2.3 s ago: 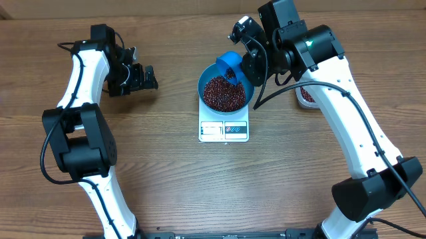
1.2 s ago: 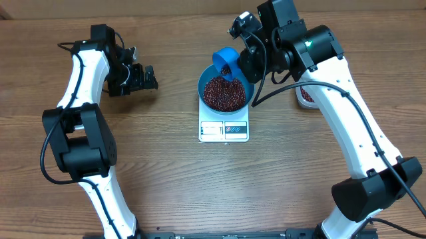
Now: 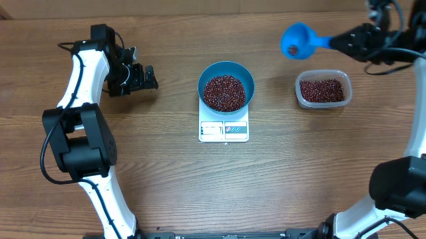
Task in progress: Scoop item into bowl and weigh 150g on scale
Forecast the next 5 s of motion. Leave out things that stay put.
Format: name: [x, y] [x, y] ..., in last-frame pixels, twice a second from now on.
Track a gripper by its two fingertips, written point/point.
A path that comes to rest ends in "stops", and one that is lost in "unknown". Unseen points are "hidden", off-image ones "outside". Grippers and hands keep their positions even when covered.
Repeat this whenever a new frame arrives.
blue plastic scoop: [304, 41] [338, 72] [347, 79] [347, 79] [347, 79] [348, 78] [348, 77] [348, 77] [348, 77] [334, 79] [330, 85]
robot's left gripper: [131, 92]/[157, 86] [131, 92]/[157, 85] [129, 95]/[156, 89] [116, 95]/[145, 92] [141, 82]/[169, 87] [180, 106]/[205, 121] [189, 124]/[211, 144] [192, 129]/[216, 147] [194, 128]/[218, 146] stops
robot's right gripper: [331, 44]/[331, 44] [360, 73]/[360, 73] [363, 76]/[363, 76] [363, 74]/[363, 74] [363, 75]/[363, 75] [363, 74]/[363, 74] [364, 74]/[364, 74] [364, 73]/[364, 73] [364, 73]/[364, 73] [345, 74]/[345, 74] [336, 76]/[341, 76]

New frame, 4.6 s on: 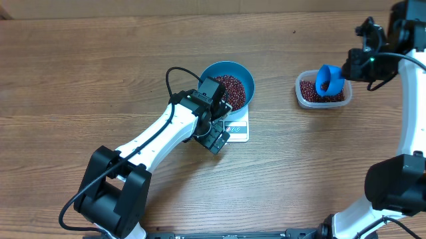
blue plastic scoop: [333, 80] [329, 86] [331, 88] [332, 89] [333, 90] [333, 90] [334, 89] [334, 89] [335, 88] [327, 87] [317, 86]
robot's right gripper: [343, 75]/[343, 75] [339, 76]/[341, 75] [345, 74]/[367, 76] [381, 102]/[395, 114] [356, 99]/[360, 104] [358, 96]/[363, 100] [359, 97]/[363, 100] [362, 98]/[362, 98] [361, 94]/[361, 94] [345, 89]/[345, 89] [320, 84]/[320, 84]

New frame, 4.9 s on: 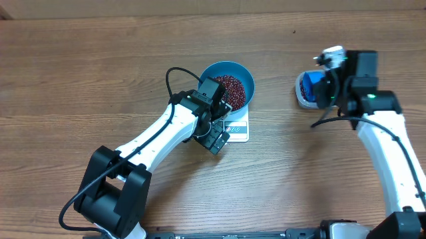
blue plastic scoop: [317, 86] hidden [343, 80] [322, 84] [330, 90] stops
robot's right gripper: [322, 85]/[322, 85] [327, 73]/[327, 73] [355, 78]/[355, 78] [349, 84]/[352, 86] [350, 82]/[372, 93] [358, 84]/[383, 96] [358, 85]/[384, 96] [358, 85]/[384, 96] [358, 85]/[384, 96] [358, 85]/[384, 96] [377, 66]/[412, 74]

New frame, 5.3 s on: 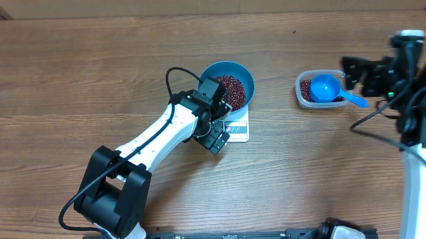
robot's left gripper: [194, 128]/[219, 145] [194, 128]/[219, 145] [194, 128]/[218, 145] [194, 128]/[218, 145] [194, 128]/[218, 145] [194, 128]/[218, 145] [194, 128]/[218, 145] [194, 128]/[218, 145] [186, 116]/[214, 136] [167, 109]/[200, 129] [149, 115]/[184, 128]
robot's right gripper: [348, 61]/[385, 61] [299, 91]/[332, 84] [288, 127]/[317, 119] [287, 141]/[316, 132] [298, 139]/[331, 134] [304, 136]/[340, 130] stops

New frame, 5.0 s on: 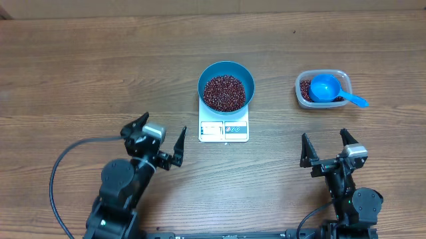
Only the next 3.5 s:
robot's left gripper: [149, 115]/[184, 128] [137, 129]/[175, 143] [137, 135]/[172, 142] [119, 139]/[156, 141] stops

